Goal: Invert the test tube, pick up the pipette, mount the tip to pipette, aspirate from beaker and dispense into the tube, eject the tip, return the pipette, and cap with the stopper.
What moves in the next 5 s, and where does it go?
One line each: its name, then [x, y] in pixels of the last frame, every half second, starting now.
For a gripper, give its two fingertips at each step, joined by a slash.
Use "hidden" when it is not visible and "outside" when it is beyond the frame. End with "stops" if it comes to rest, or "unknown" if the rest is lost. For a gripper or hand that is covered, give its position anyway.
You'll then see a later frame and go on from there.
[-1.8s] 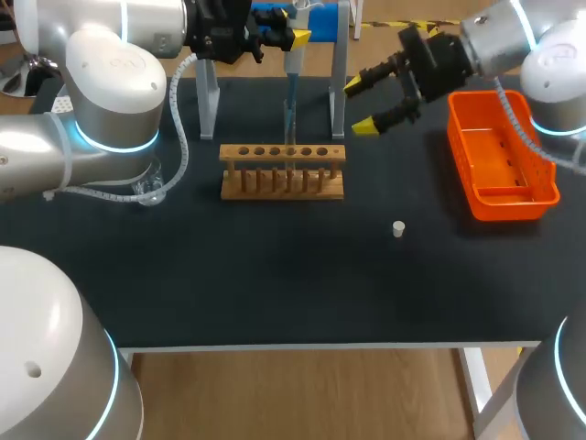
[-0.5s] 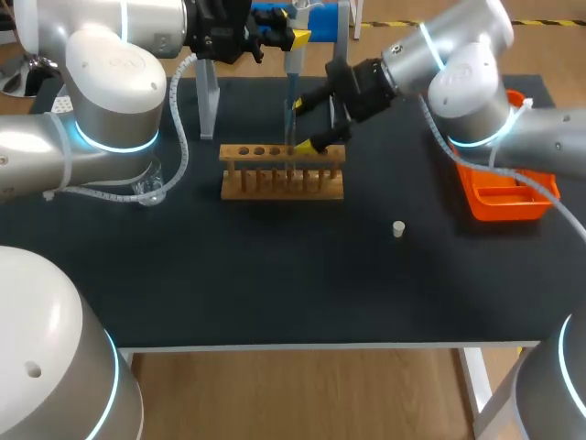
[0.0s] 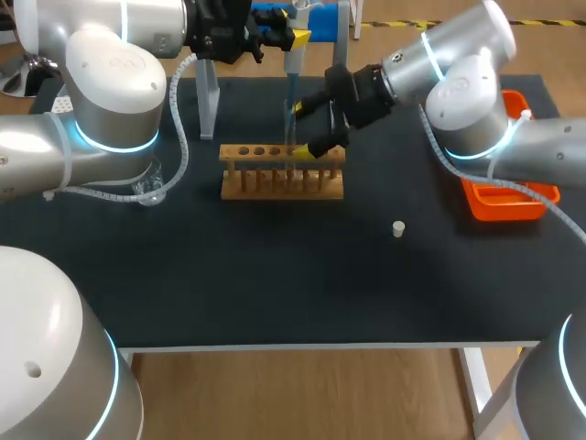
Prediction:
white and blue pipette: [295, 44] [295, 44] [295, 44] [295, 44] [296, 40] [296, 37] [297, 32] [298, 28] [299, 23] [299, 18] [299, 11]
translucent blue pipette tip: [289, 121] [289, 121] [289, 121] [289, 121] [289, 117] [289, 113] [290, 109] [290, 104] [290, 100] [289, 96] [289, 92]
robot's left gripper: [304, 23]/[309, 33] [304, 23]/[309, 33] [304, 23]/[309, 33] [304, 23]/[309, 33] [304, 19]/[310, 28] [306, 15]/[312, 25] [308, 10]/[313, 20] [309, 6]/[314, 16] [310, 0]/[315, 10] outside/[314, 3] outside

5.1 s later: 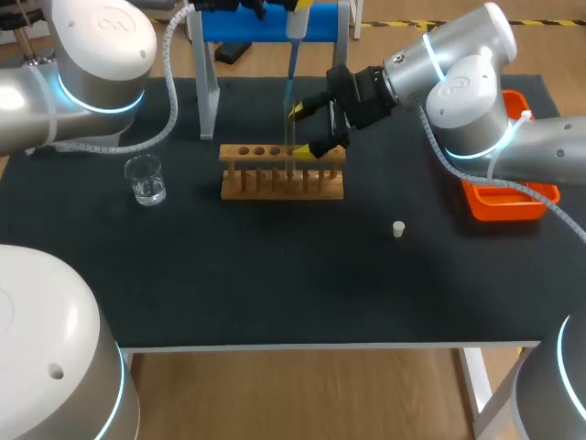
white and blue pipette: [299, 10] [297, 2] [294, 0] [253, 0] [223, 45] [238, 95] [260, 115] [281, 128] [286, 128] [287, 124] [287, 122]
translucent blue pipette tip: [288, 91] [287, 82] [284, 64] [242, 70] [216, 124] [237, 170] [259, 189] [277, 203] [281, 202] [282, 198] [282, 196]
robot's left gripper: outside outside outside outside [225, 20]/[232, 31] [244, 74]/[250, 86] [281, 102]/[288, 114] [294, 107]/[297, 118] [296, 104]/[299, 115] stops
robot's right gripper: [292, 155]/[288, 122] [292, 155]/[288, 122] [292, 155]/[288, 122] [292, 155]/[288, 122] [292, 155]/[288, 122] [292, 155]/[288, 122] [292, 155]/[288, 122] [292, 155]/[288, 122] [292, 155]/[288, 122] [292, 155]/[288, 122] [322, 152]/[316, 119]

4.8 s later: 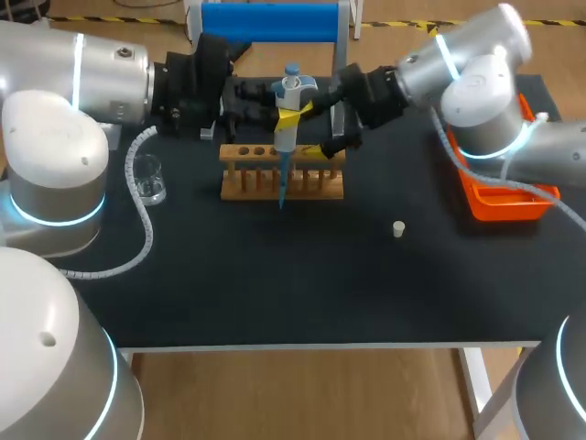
robot's right gripper: [301, 155]/[295, 122] [353, 153]/[345, 117] [372, 163]/[361, 122] [372, 163]/[360, 121] [354, 158]/[340, 117] [322, 159]/[310, 119] [301, 153]/[294, 113] [283, 146]/[280, 108] [274, 145]/[272, 106] [268, 139]/[267, 111] [268, 131]/[268, 120]

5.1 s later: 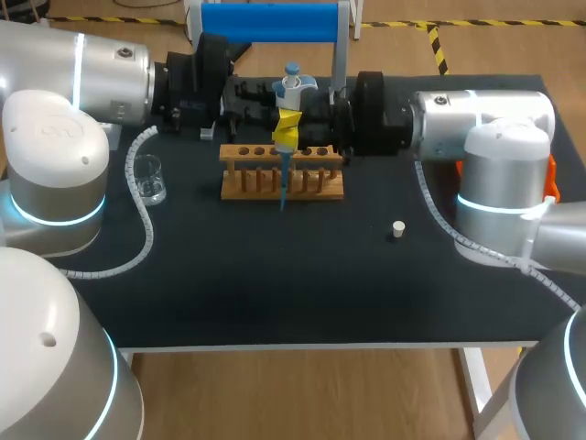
white and blue pipette: [288, 122] [309, 126] [386, 119] [446, 112] [478, 98] [510, 84] [540, 87] [569, 90] stops
translucent blue pipette tip: [283, 197] [304, 203] [371, 195] [420, 190] [447, 175] [474, 160] [499, 160] [524, 159] stops
robot's left gripper: [298, 102]/[301, 114] [295, 88]/[304, 128] stops
robot's right gripper: [269, 131]/[268, 120] [290, 137]/[288, 126] [369, 131]/[365, 121] [429, 124]/[424, 113] [433, 118]/[428, 107] [493, 95]/[487, 84] [544, 100]/[537, 89] [566, 99]/[559, 88] [562, 105]/[554, 95] stops

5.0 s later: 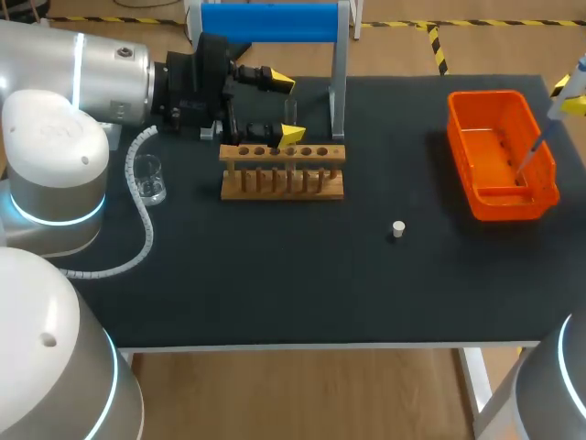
robot's left gripper: [295, 87]/[304, 129] [295, 87]/[304, 129] [306, 82]/[316, 124] [393, 37]/[412, 76] [483, 35]/[500, 62] [513, 53]/[513, 54] [524, 48]/[524, 48] [550, 45]/[550, 45] [582, 42]/[582, 42] outside outside

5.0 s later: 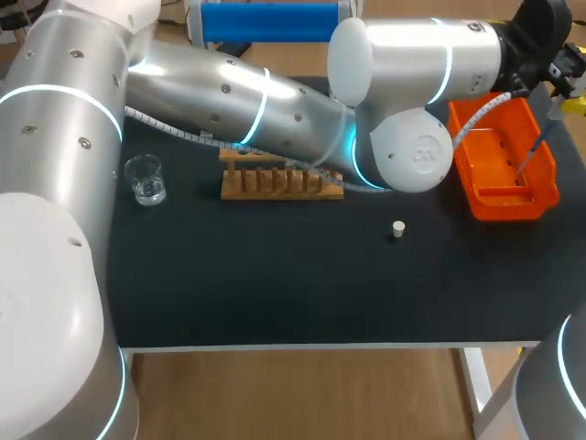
translucent blue pipette tip: [525, 162] [525, 162] [525, 162] [525, 162] [525, 163] [525, 164] [526, 166] [523, 167] [503, 195] [498, 202] [498, 202]

